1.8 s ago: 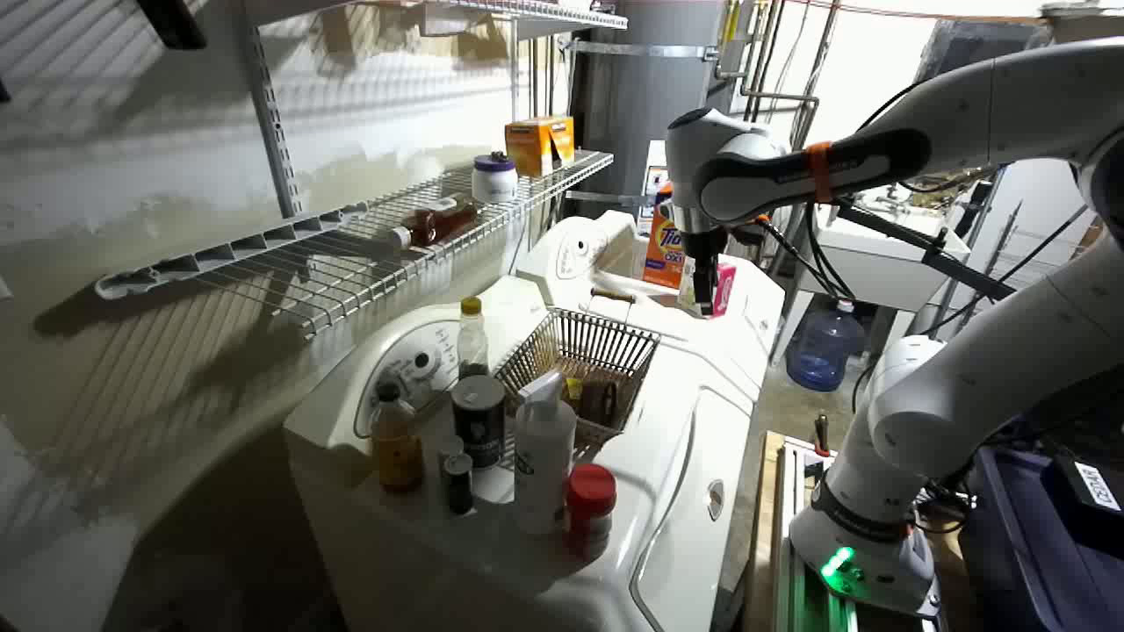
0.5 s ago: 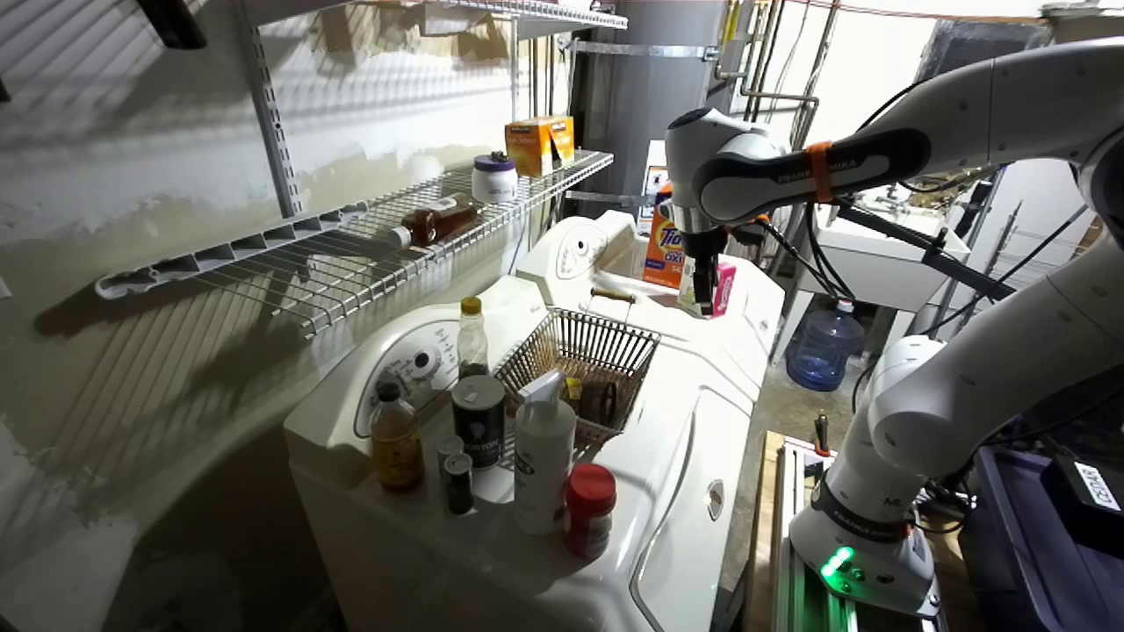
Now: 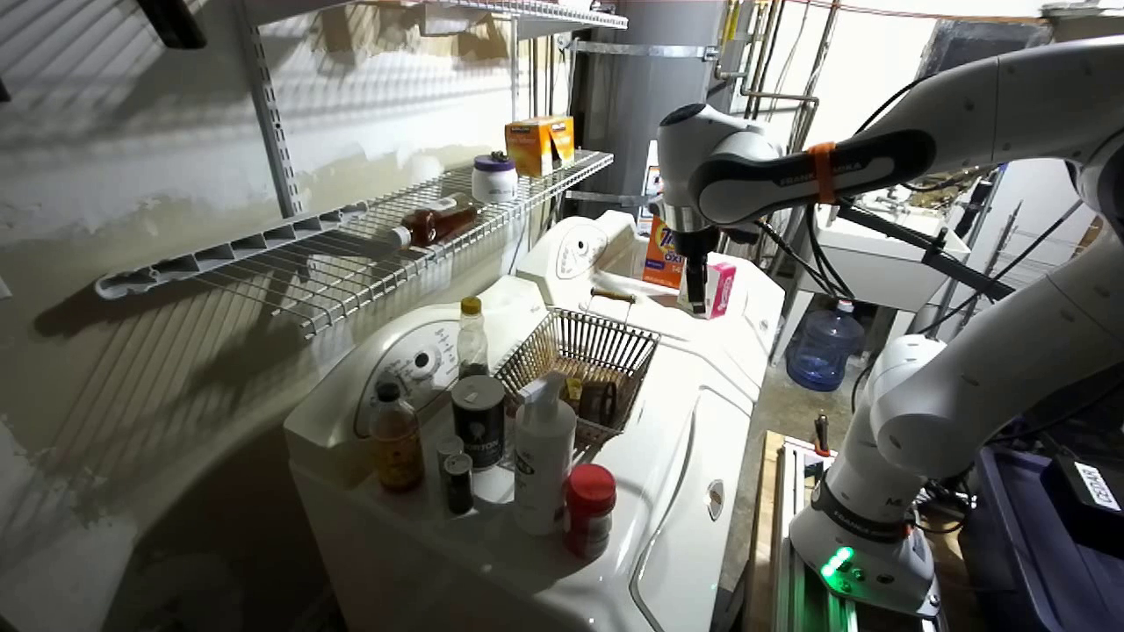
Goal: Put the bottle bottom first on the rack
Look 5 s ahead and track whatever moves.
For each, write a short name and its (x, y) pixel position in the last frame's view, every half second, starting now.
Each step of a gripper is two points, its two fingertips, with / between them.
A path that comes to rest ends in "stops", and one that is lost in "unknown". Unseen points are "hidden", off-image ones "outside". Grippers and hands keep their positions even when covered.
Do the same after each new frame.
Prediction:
gripper: (701, 282)/(699, 310) (650, 255)/(659, 290) (600, 221)/(615, 259) (540, 193)/(555, 234) (501, 190)/(518, 232) (501, 188)/(518, 230) (476, 175)/(494, 218) (456, 168)/(482, 208) (431, 183)/(461, 219) (421, 192)/(452, 226) (413, 203)/(445, 235)

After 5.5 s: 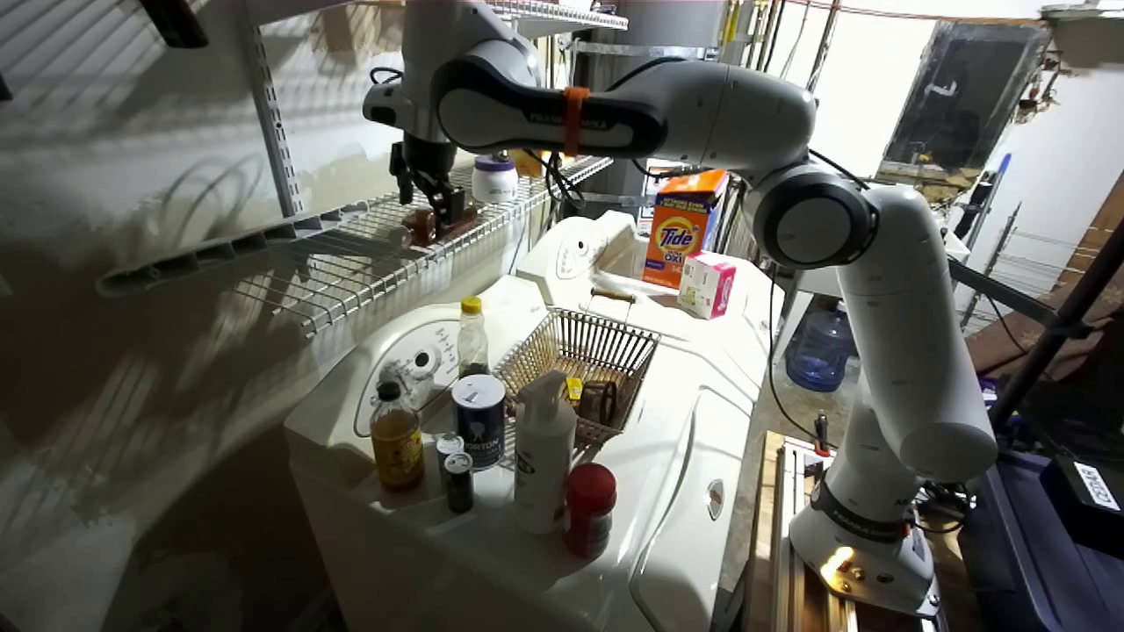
bottle of amber liquid with white cap: (437, 223) (432, 217) (427, 211) (421, 196) (414, 167) (392, 153) (390, 154) (399, 164) (405, 173) (410, 182) (416, 190)
gripper: (408, 203)/(440, 234) (411, 213)/(443, 240) (417, 215)/(435, 232) (401, 181)/(410, 200) (403, 150)/(402, 167) (379, 132)/(371, 145) (383, 131)/(370, 139) (400, 143)/(385, 148) (405, 163)/(392, 168) (407, 165)/(394, 171) (419, 166)/(401, 174)

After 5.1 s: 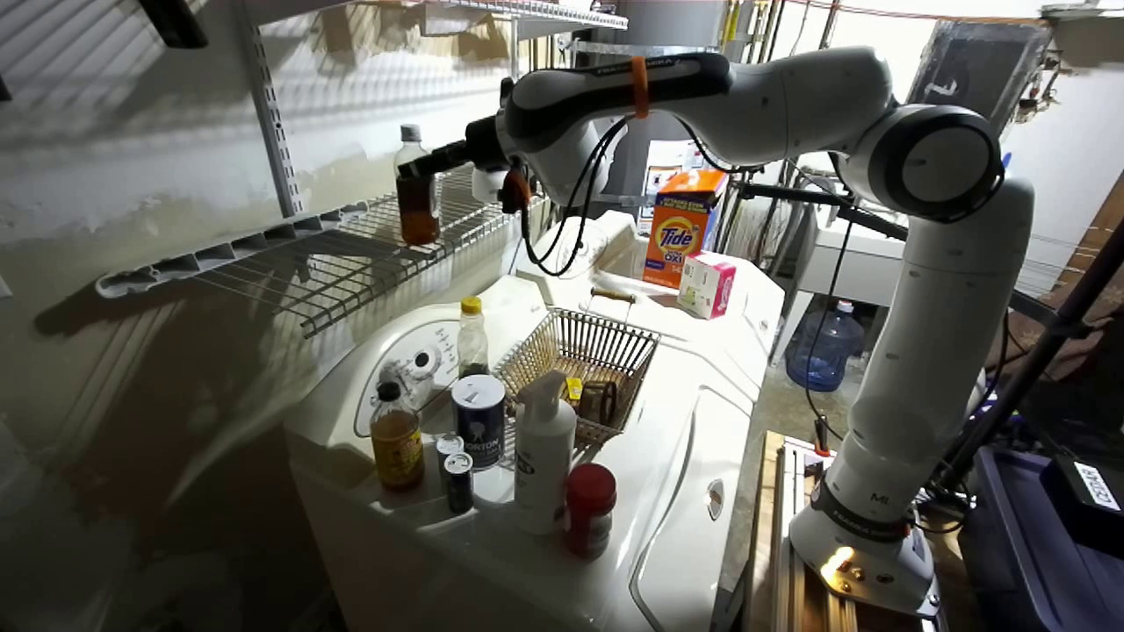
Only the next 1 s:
gripper: (421, 164)/(401, 173) (446, 163)/(425, 181) (474, 178)/(461, 205)

